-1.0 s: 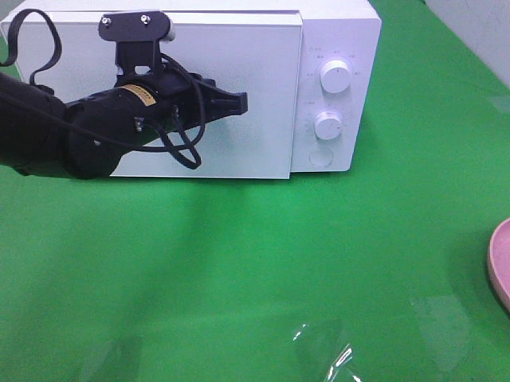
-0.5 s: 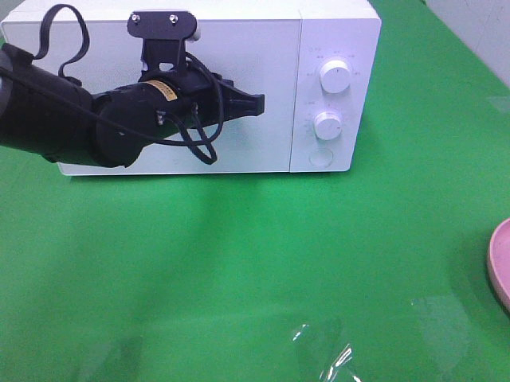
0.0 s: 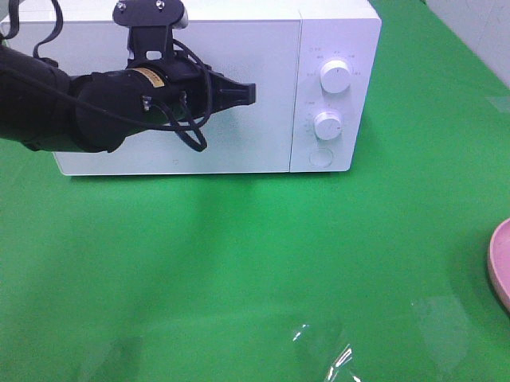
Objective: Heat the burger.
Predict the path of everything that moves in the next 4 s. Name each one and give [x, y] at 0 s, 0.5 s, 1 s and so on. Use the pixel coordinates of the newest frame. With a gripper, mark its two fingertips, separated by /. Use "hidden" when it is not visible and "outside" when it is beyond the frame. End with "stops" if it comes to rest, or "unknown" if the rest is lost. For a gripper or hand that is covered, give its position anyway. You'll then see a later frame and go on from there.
black robot gripper: [253, 95]/[250, 92] [251, 162]/[246, 145] [249, 215]/[242, 188] outside outside outside outside outside outside

